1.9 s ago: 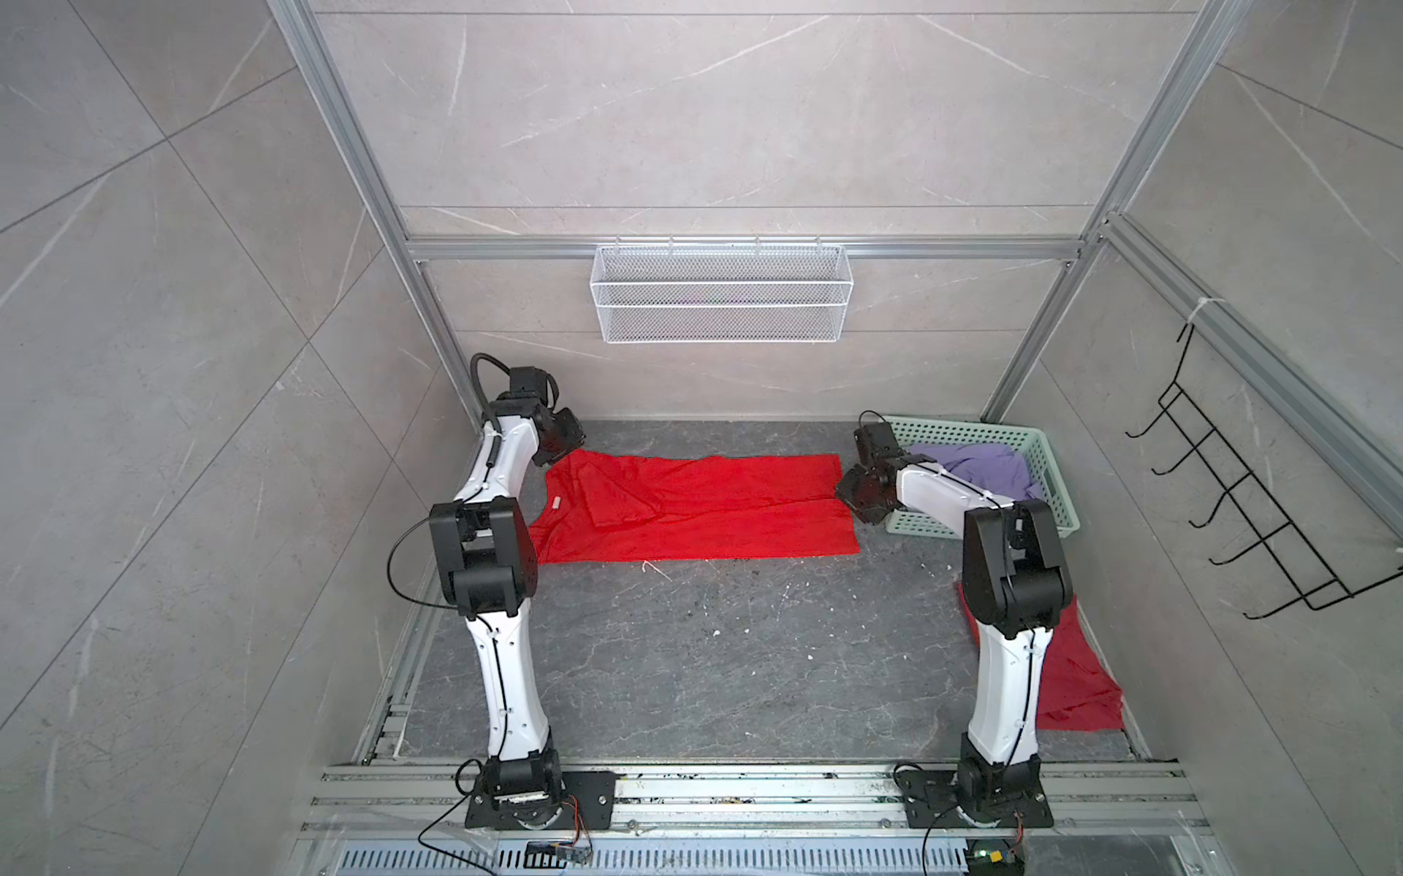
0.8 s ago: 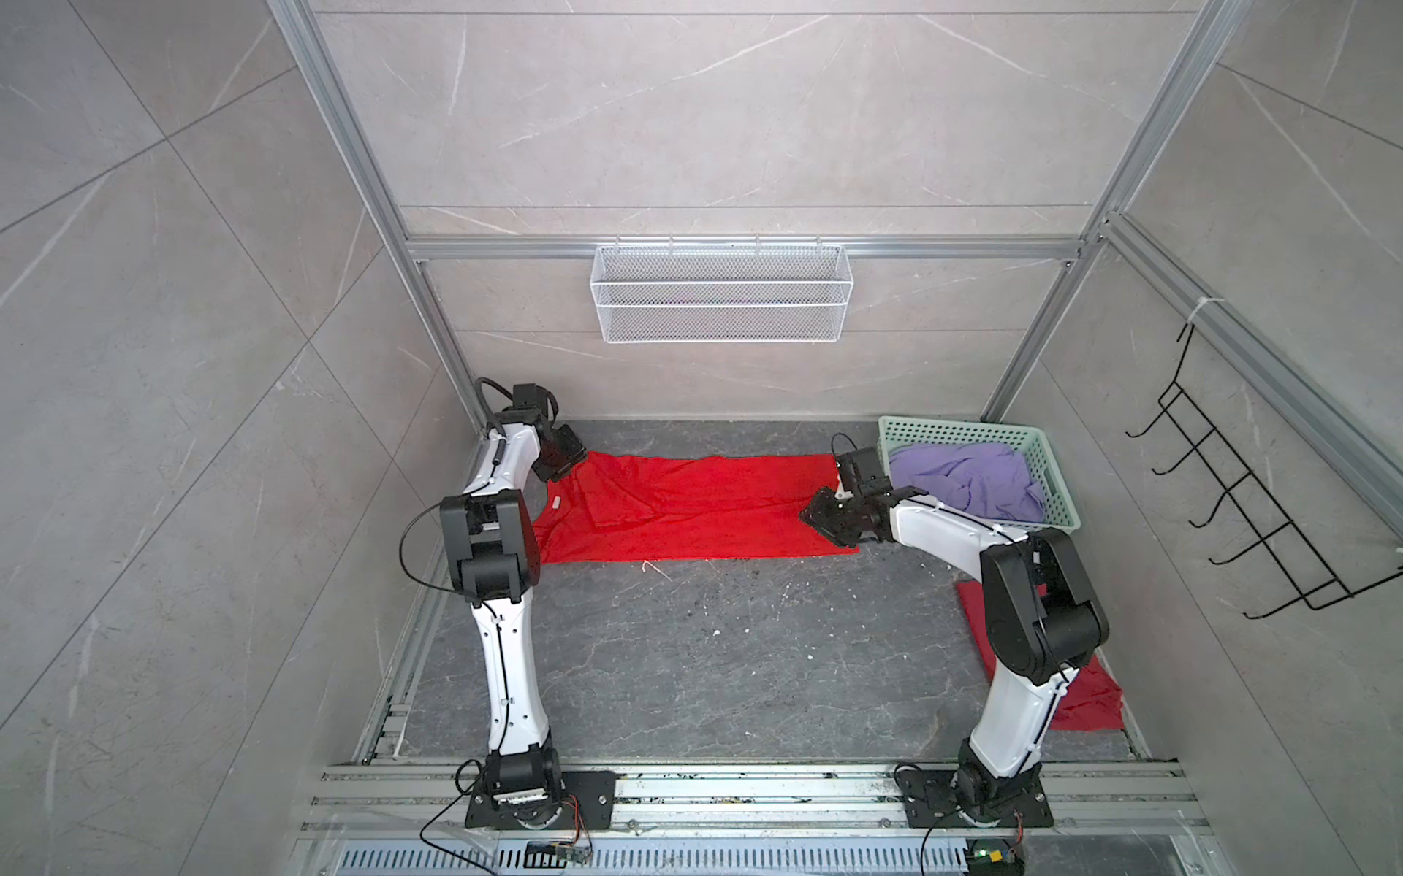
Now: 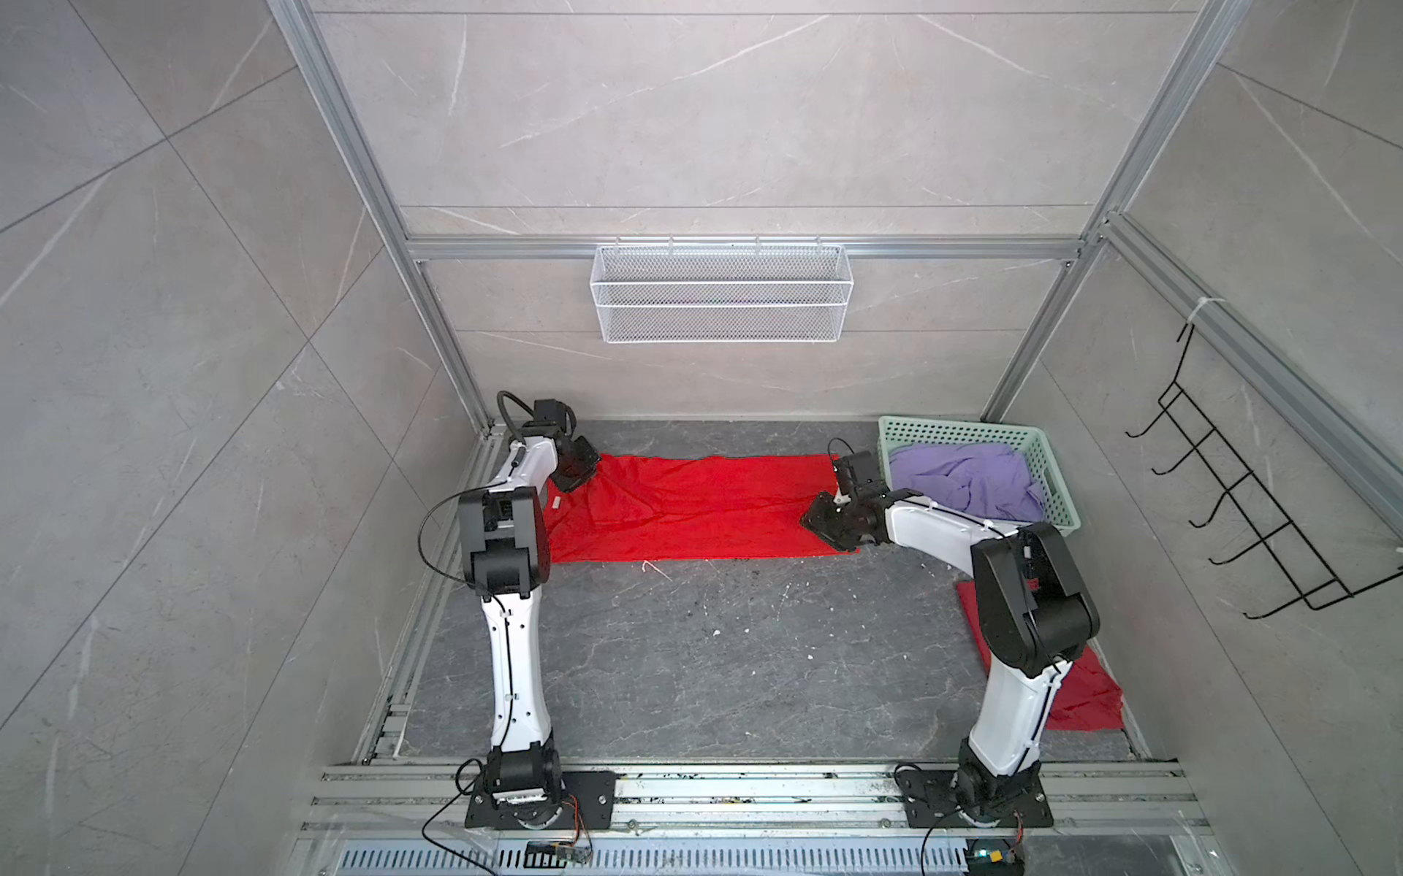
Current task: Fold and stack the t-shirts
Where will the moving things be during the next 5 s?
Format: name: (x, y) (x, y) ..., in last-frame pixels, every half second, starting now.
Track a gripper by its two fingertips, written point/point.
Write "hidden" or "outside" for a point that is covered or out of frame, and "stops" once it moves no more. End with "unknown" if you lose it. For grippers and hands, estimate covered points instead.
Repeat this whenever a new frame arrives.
robot's left gripper: (592, 467)/(594, 465) (589, 452)/(590, 452) (595, 437)/(595, 437) (590, 447)/(603, 437) (583, 484)/(598, 472) (600, 506)/(609, 499) (612, 502)/(612, 502) (665, 452)/(674, 447) (635, 481)/(652, 471) (569, 548)/(585, 533) (549, 565)/(564, 548)
robot's right gripper: (800, 520)/(818, 532) (801, 525)/(819, 537) (801, 530)/(819, 542) (801, 531)/(819, 543) (801, 532)/(820, 544) (802, 532)/(820, 545) (803, 533)/(820, 545) (804, 533)/(821, 546) (804, 533)/(822, 546) (804, 534)/(822, 547) (823, 551)/(842, 564)

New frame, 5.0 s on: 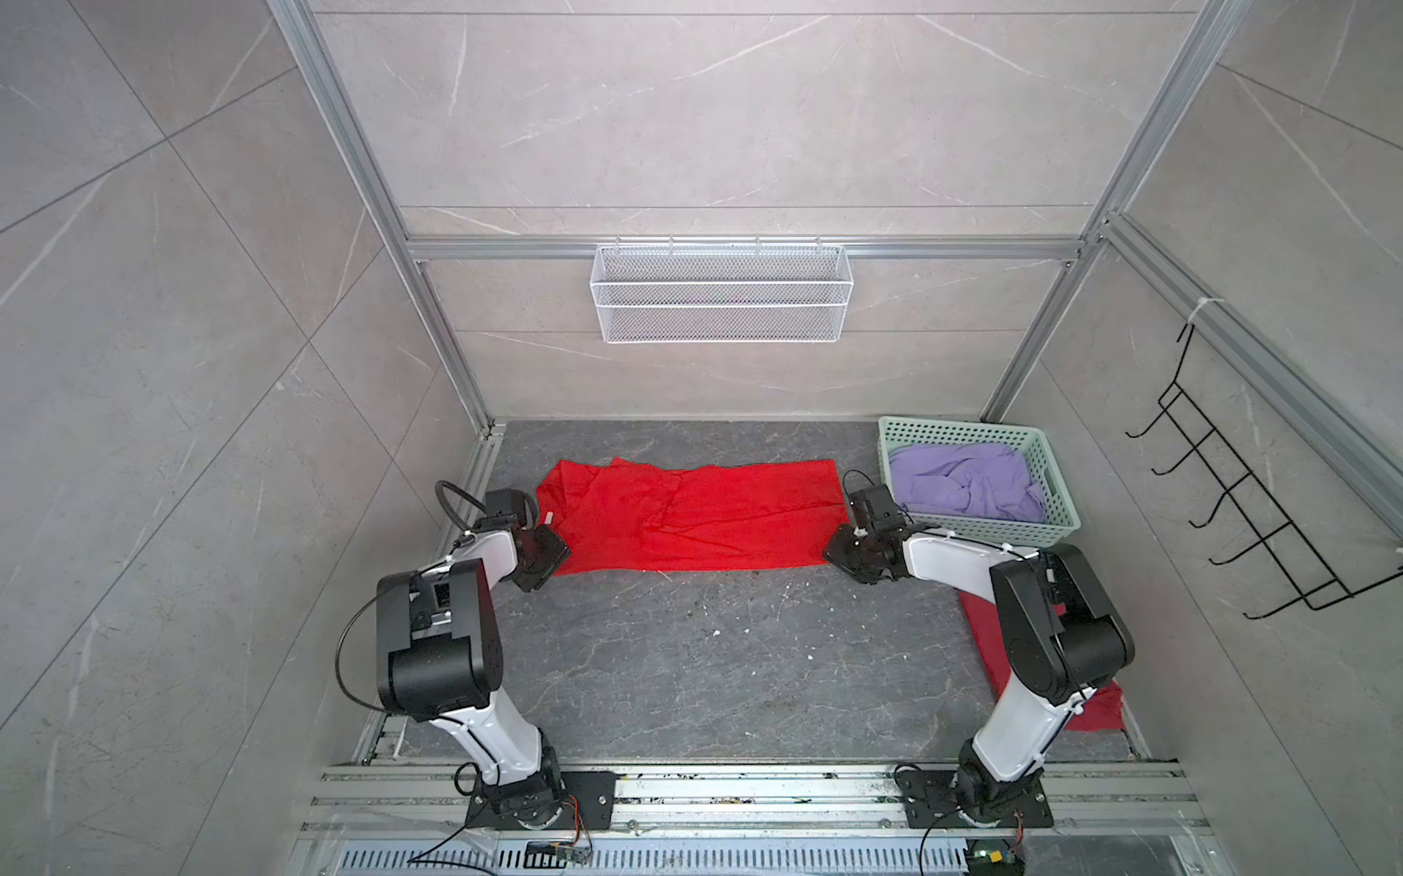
robot's left gripper: (549, 567)/(564, 550) (555, 544)/(569, 527) (535, 572)/(549, 554) (536, 571)/(549, 554) (537, 573)/(550, 555) (552, 563)/(568, 546) (617, 565)/(632, 550) (579, 584)/(593, 567) (550, 600)/(563, 581) (561, 570)/(574, 551) (582, 559)/(593, 541)
robot's right gripper: (824, 552)/(843, 565) (828, 558)/(847, 571) (837, 573)/(856, 587) (799, 540)/(818, 552) (790, 551)/(808, 563) (798, 558)/(816, 570) (798, 558)/(817, 570) (813, 563)/(831, 577) (826, 568)/(845, 582) (825, 547)/(844, 560) (800, 535)/(819, 546)

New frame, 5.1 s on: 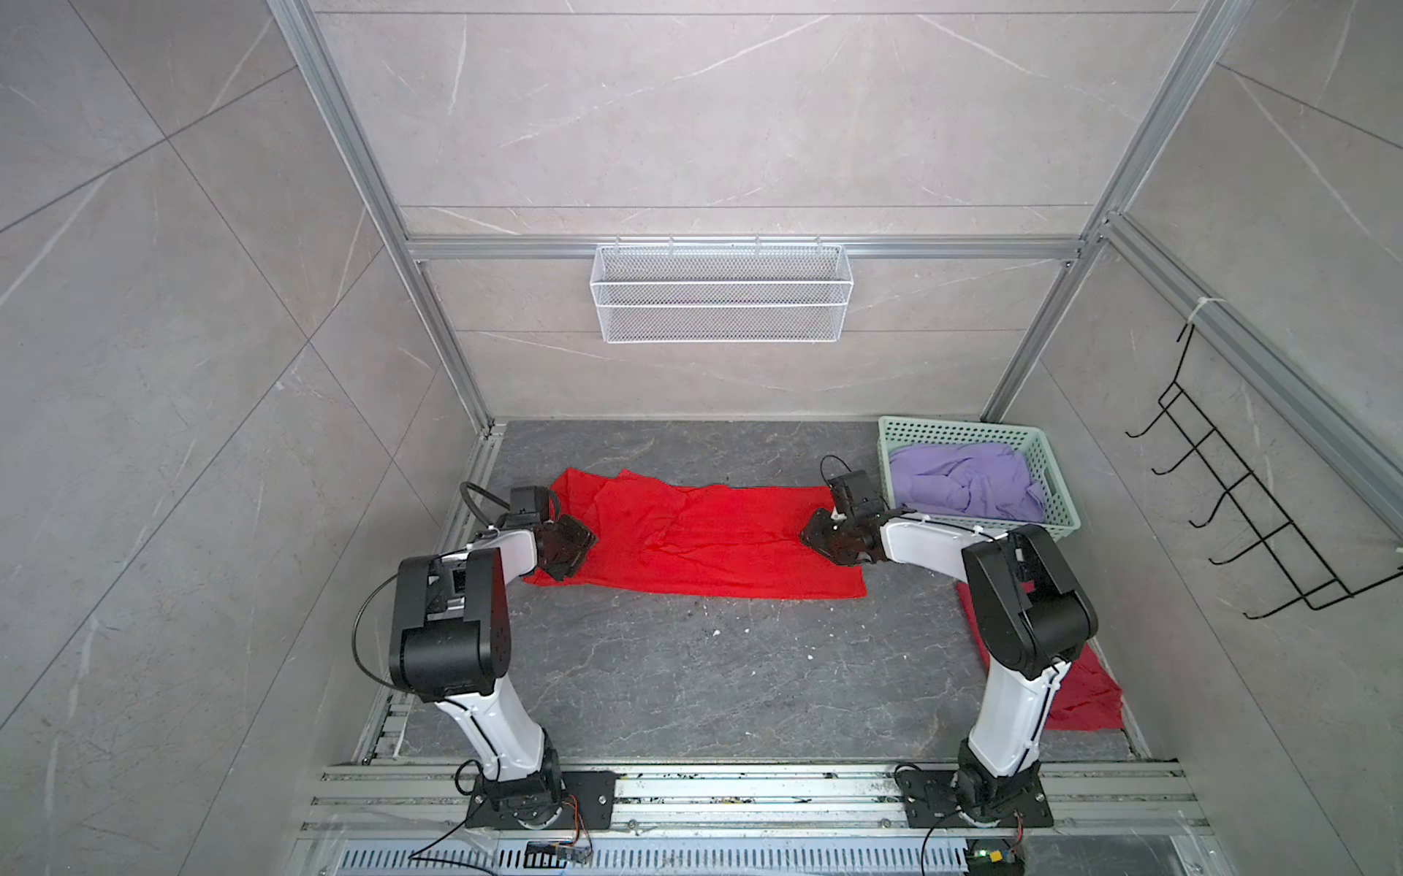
bright red t-shirt: (697, 539) (697, 545) (693, 589) stops
robot's left gripper: (582, 554)/(593, 536) (613, 489)/(627, 477) (683, 471)/(698, 464) (639, 494)/(658, 485) (620, 497)/(637, 486) (665, 464)/(680, 455) (681, 469)/(697, 460) (657, 497)/(676, 489) (645, 590)/(666, 582) (636, 607)/(657, 596) (636, 611)/(657, 600)
robot's right gripper: (800, 536)/(818, 547) (767, 598)/(786, 609) (712, 684)/(739, 684) (722, 608)/(761, 608) (730, 611)/(764, 611) (698, 637)/(730, 639) (699, 612)/(735, 610) (779, 527)/(811, 540) (773, 497)/(796, 509) (782, 497)/(800, 505) (785, 493)/(791, 495)

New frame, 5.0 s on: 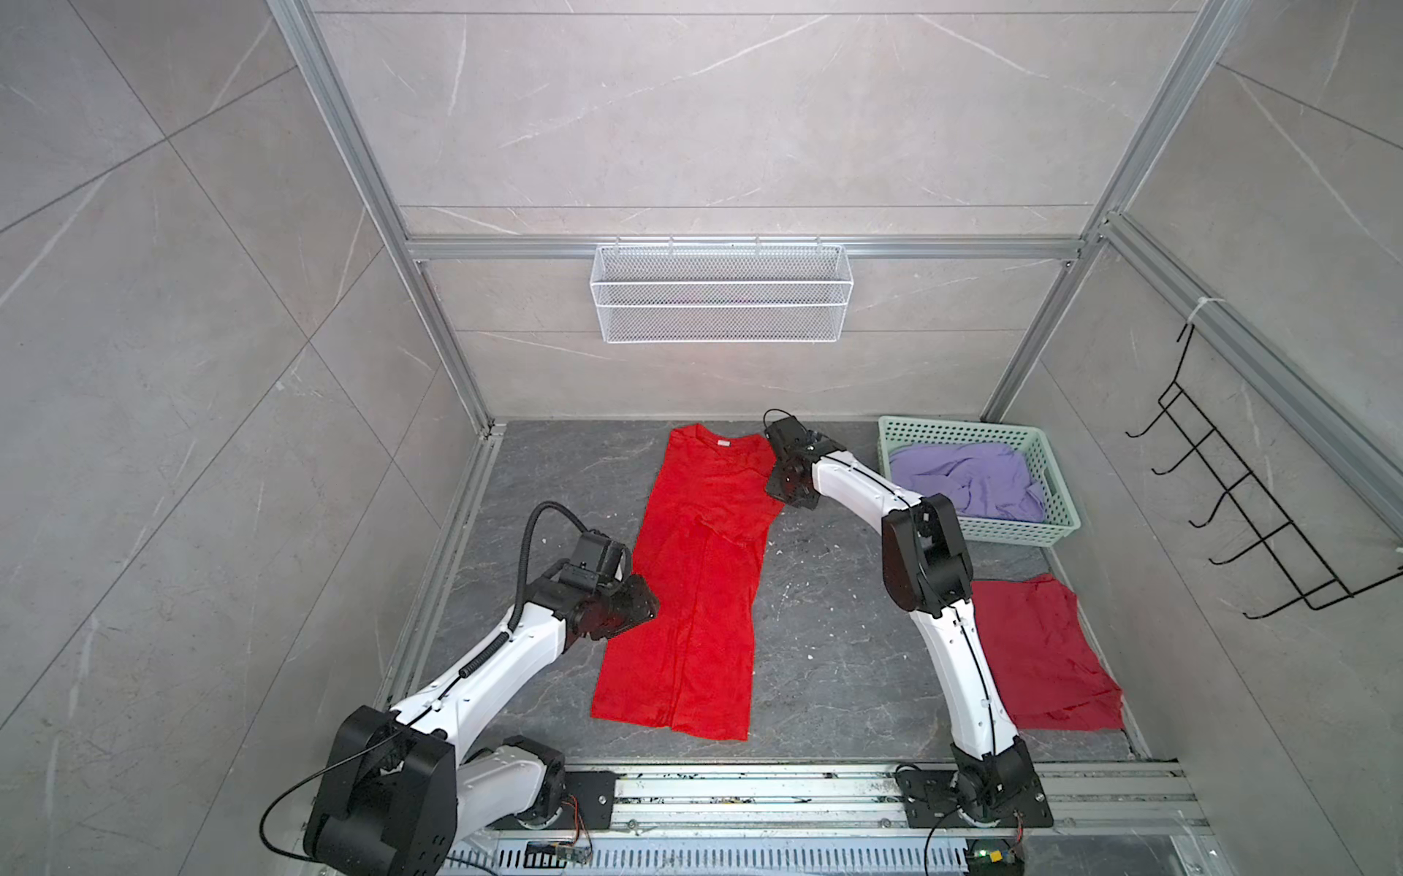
bright red t-shirt: (693, 583) (695, 583) (696, 583) (698, 583) (699, 585) (699, 585) (699, 585) (697, 585) (697, 585) (710, 582) (726, 578)
robot's left gripper: (636, 611)/(657, 600) (629, 619)/(651, 608) (631, 630)/(654, 622) (637, 639)/(661, 633) (640, 643)/(664, 638) (641, 641)/(665, 635) (645, 638)/(669, 633) (633, 642)/(657, 636) (627, 673)/(649, 662) (690, 672)/(711, 662) (684, 672)/(707, 663)
robot's right gripper: (785, 493)/(791, 495) (793, 494)/(794, 494) (795, 463)/(796, 463) (803, 441)/(804, 441) (795, 444)/(796, 444) (730, 431)/(737, 434) (709, 450)/(736, 458) (733, 510)/(758, 518) (720, 513)/(745, 521) (732, 479)/(755, 488) (747, 471)/(777, 476)

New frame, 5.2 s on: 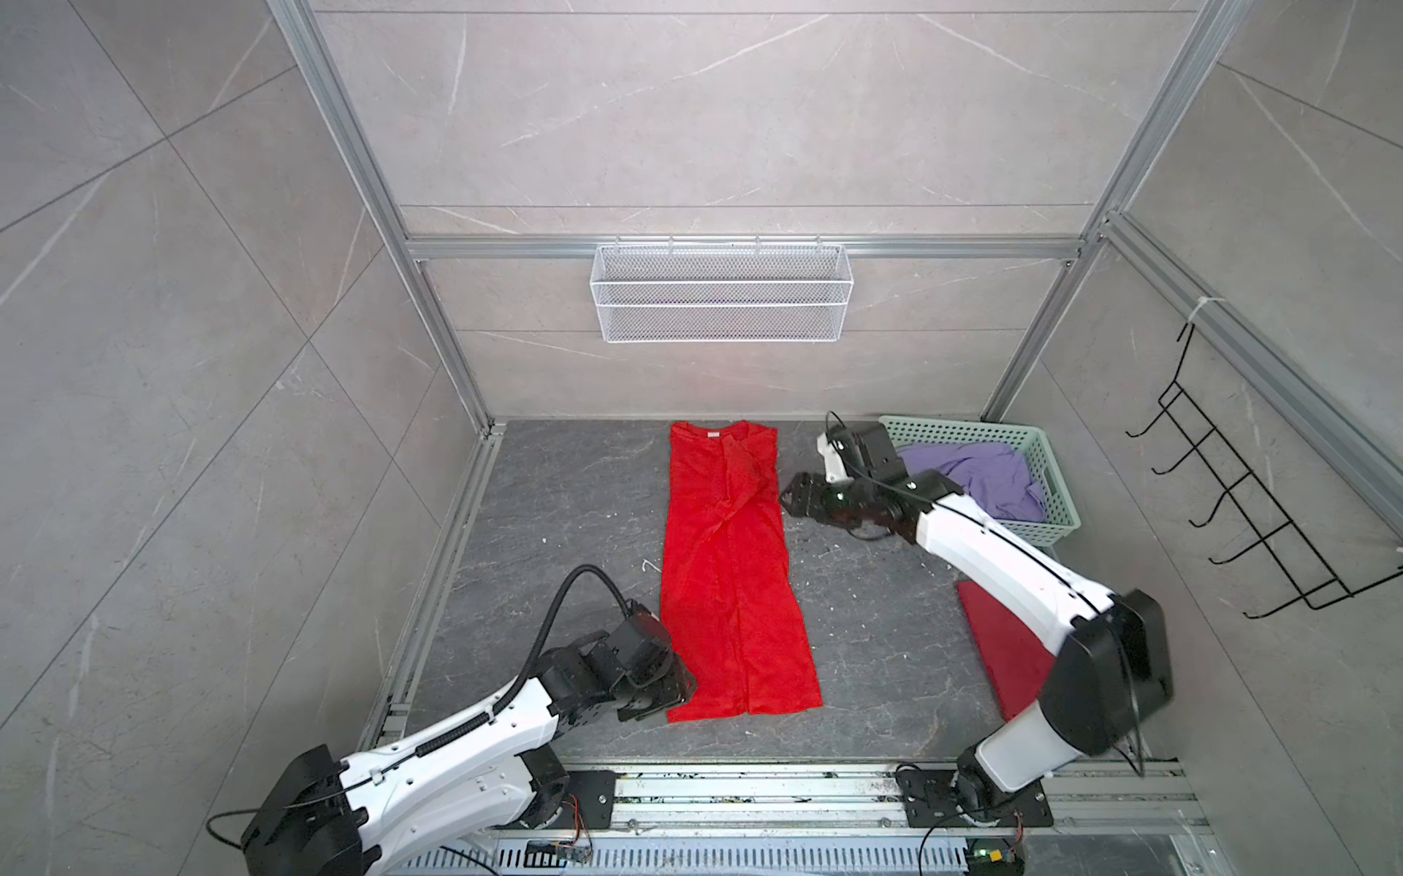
bright red t-shirt: (732, 576) (732, 576) (732, 576) (731, 579) (730, 582) (730, 551) (730, 534) (731, 525) stops
robot's left gripper: (674, 692)/(696, 682) (658, 732)/(680, 719) (666, 725)/(682, 714) (677, 712)/(684, 708) (676, 712)/(677, 712) (687, 623)/(688, 623) (687, 556)/(688, 555) (688, 540)/(689, 540) (660, 508)/(673, 496) (648, 582)/(667, 565) (657, 624)/(673, 606)
robot's right gripper: (779, 501)/(812, 508) (807, 660)/(840, 669) (793, 687)/(819, 696) (798, 691)/(808, 695) (801, 715)/(803, 715) (783, 614)/(784, 615) (782, 559)/(783, 559) (775, 536)/(783, 540) (782, 494)/(802, 510) (789, 584)/(813, 601) (770, 597)/(790, 617)

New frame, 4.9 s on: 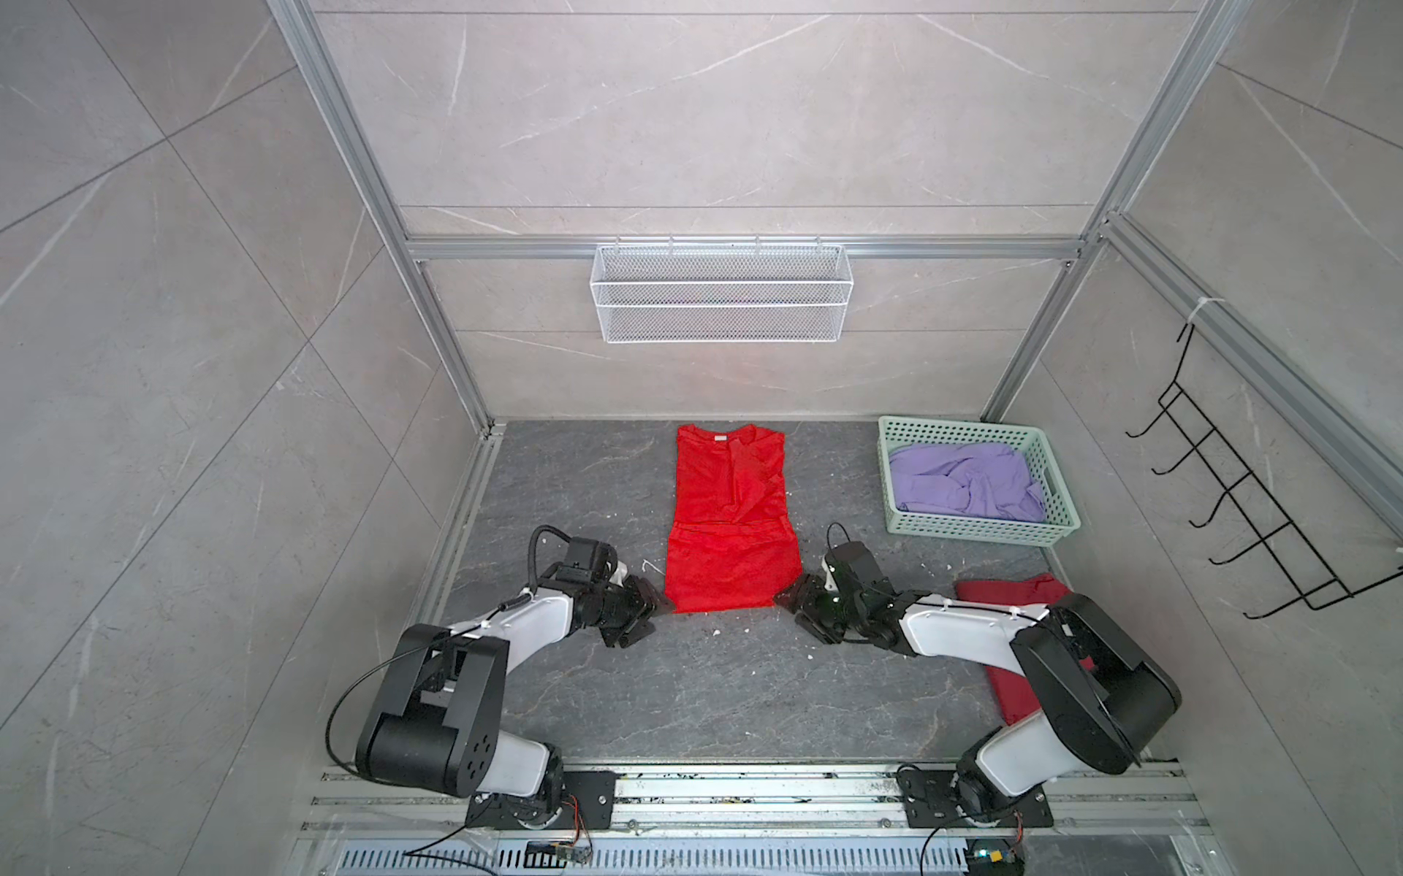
bright red t-shirt: (732, 521) (732, 521) (732, 515) (730, 512) (726, 526) (730, 578) (735, 576) (735, 562) (729, 545) (732, 536) (734, 532)
robot's left gripper: (654, 626)/(672, 607) (672, 602)/(672, 601) (691, 549)/(692, 549) (689, 555)/(690, 555) (678, 579)/(679, 578) (665, 660)/(665, 660) (678, 621)/(678, 621) (688, 546)/(689, 546) (683, 500)/(684, 499) (683, 475)/(690, 462) (695, 492)/(707, 479)
robot's right gripper: (774, 599)/(795, 619) (766, 593)/(785, 615) (747, 585)/(761, 613) (762, 578)/(766, 601) (779, 600)/(780, 603) (788, 656)/(790, 658) (787, 639)/(789, 640) (781, 578)/(784, 580) (765, 531)/(769, 535) (778, 490)/(793, 511) (743, 499)/(762, 515)

